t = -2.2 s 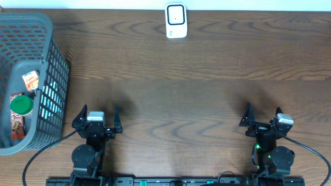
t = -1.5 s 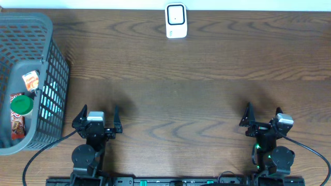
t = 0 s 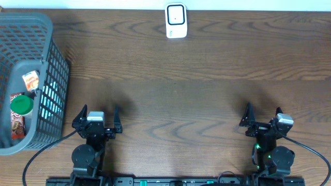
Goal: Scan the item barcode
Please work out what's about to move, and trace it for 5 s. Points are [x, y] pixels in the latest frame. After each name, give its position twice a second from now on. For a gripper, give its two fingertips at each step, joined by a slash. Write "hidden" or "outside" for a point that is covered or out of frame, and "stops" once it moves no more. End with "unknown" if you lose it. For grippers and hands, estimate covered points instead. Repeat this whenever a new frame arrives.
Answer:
robot's left gripper: [92, 102]/[121, 104] [92, 102]/[121, 104] [93, 102]/[121, 105] [93, 98]/[121, 101] [111, 96]/[136, 104] [112, 99]/[137, 106] [108, 93]/[134, 99] [105, 88]/[133, 94] [106, 88]/[133, 94] [102, 85]/[130, 90] [78, 63]/[112, 63]

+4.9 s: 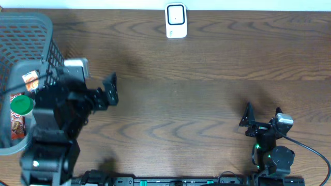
robot's left gripper: [87, 68]/[120, 70] outside/[31, 30] outside/[9, 66] [9, 102]/[23, 76] [13, 107]/[26, 84] [14, 112]/[25, 89] [14, 113]/[26, 89] [9, 112]/[20, 87] [17, 112]/[28, 88] [31, 118]/[42, 96] [34, 115]/[42, 100]

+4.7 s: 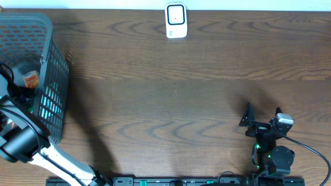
small jar with green lid: [22, 106] [22, 106] hidden hidden hidden [176, 90] stops
robot's left gripper: [33, 116]/[42, 98] [33, 115]/[41, 100] [0, 83]/[8, 62] [123, 48]/[141, 39] [176, 82]/[192, 87] [177, 92]/[193, 95] [170, 93]/[193, 96] [100, 18]/[137, 13] [1, 78]/[15, 47] [27, 108]/[30, 82] [45, 116]/[46, 92]

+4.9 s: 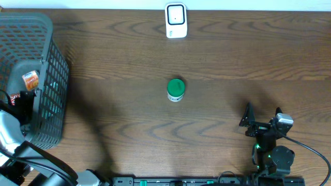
light teal wipes pack: hidden hidden hidden hidden [44, 68] [69, 64] [94, 74] [120, 84] [124, 91] [133, 99] [141, 101]
robot's left gripper: [43, 116]/[45, 91] [51, 118]/[52, 95] [56, 99]/[56, 94] [44, 99]/[44, 97] [11, 66]/[12, 65] [73, 81]/[75, 80] [106, 75]/[107, 75] [124, 87]/[125, 87] [126, 95]/[128, 95] [132, 103]/[133, 103] [146, 106]/[147, 106]

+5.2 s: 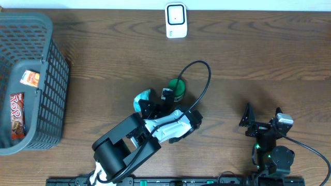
light teal wipes pack: [143, 101] [144, 96] [152, 104] [162, 111] [172, 113] stops
robot's left gripper: [144, 101]/[145, 102] [146, 95]/[147, 96] [154, 107]/[159, 113] [161, 111]/[173, 122] [145, 83]/[174, 86] [116, 57]/[148, 57] [16, 59]/[49, 37] outside/[6, 45] [14, 74]/[31, 52] [27, 79]/[41, 59] [30, 85]/[43, 66]

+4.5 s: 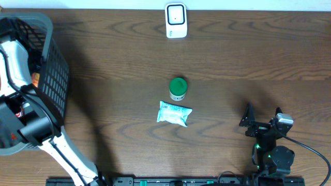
small orange and white packet: [30, 79] hidden hidden hidden hidden hidden hidden hidden [148, 95] stops
robot's left gripper: [27, 79]/[41, 59] [30, 85]/[43, 66] [32, 87]/[44, 67] [34, 86]/[44, 68] [33, 89]/[40, 77] outside/[2, 62] [50, 51]/[61, 36] [122, 68]/[135, 59] [144, 93]/[158, 84] [115, 61]/[140, 46] [19, 91]/[40, 61]

